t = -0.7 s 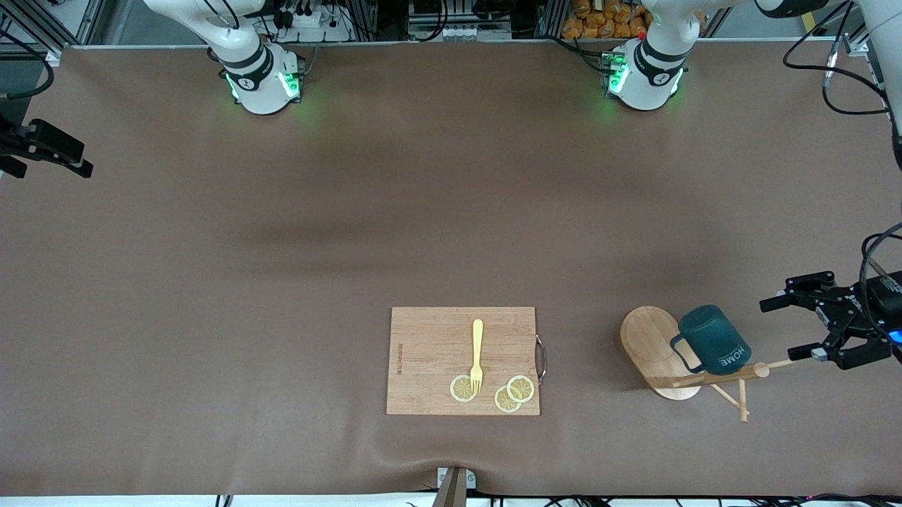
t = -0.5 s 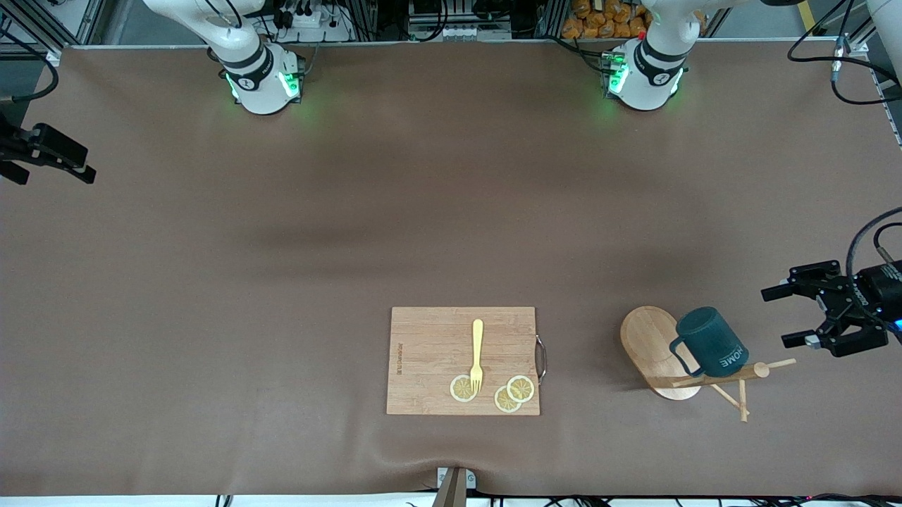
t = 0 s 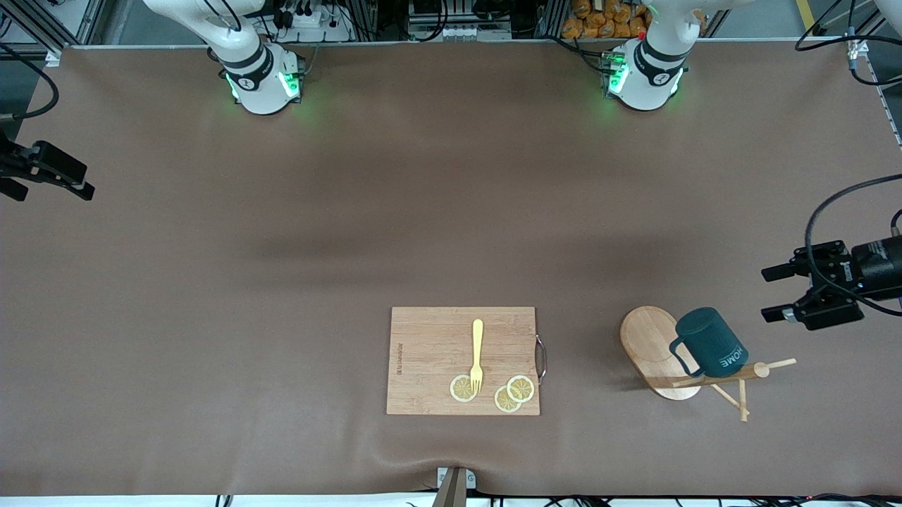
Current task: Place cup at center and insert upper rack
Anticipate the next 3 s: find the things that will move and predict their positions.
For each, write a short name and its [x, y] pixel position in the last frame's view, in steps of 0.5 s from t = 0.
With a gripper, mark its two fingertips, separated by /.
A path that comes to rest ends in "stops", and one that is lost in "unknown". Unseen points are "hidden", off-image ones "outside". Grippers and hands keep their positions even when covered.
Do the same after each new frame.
robot's left gripper: [764, 315]/[763, 278] [771, 285]/[794, 257] [799, 259]/[844, 242] [793, 231]/[851, 222] [789, 206]/[847, 199] [773, 180]/[834, 174] [783, 164]/[844, 157]
robot's right gripper: [27, 195]/[89, 195] [30, 190]/[92, 190] [65, 200]/[121, 199] [68, 202]/[126, 200] [50, 194]/[108, 193] [48, 206]/[107, 204] [21, 162]/[80, 164]

